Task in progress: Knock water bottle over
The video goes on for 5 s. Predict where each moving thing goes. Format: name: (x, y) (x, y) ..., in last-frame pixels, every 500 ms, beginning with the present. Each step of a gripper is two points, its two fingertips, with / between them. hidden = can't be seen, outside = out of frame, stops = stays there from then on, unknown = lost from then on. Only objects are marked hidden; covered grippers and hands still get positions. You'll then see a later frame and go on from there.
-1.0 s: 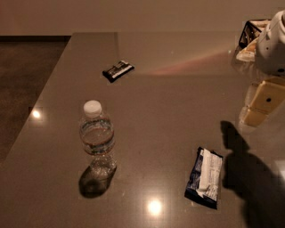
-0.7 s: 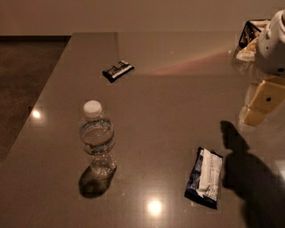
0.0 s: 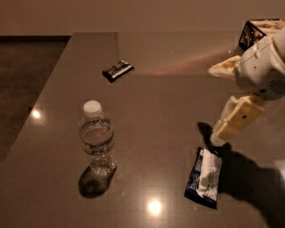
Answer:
clear plastic water bottle: (98, 139) (98, 139) (98, 139) (98, 139) (98, 139) (98, 140) (108, 130) (129, 112) (164, 86) (178, 90) (183, 96)
robot gripper: (216, 142)/(210, 71) (185, 151)/(184, 75) (154, 159)/(158, 80) (122, 164)/(132, 84) (90, 169)/(107, 89) (72, 160)/(85, 106) (80, 140)/(88, 105) (104, 118)/(109, 91) (142, 93)/(146, 68) (159, 101)/(159, 74) (166, 111)/(164, 83)

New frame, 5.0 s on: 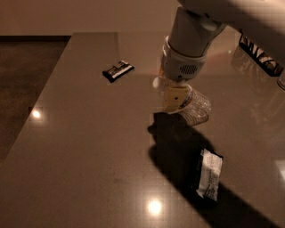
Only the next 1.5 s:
clear plastic water bottle: (183, 96) (183, 101) (181, 104) (180, 104)
robot gripper: (166, 111)/(164, 83) (166, 118)/(162, 89) (168, 125)/(157, 87) (171, 130)/(154, 83)

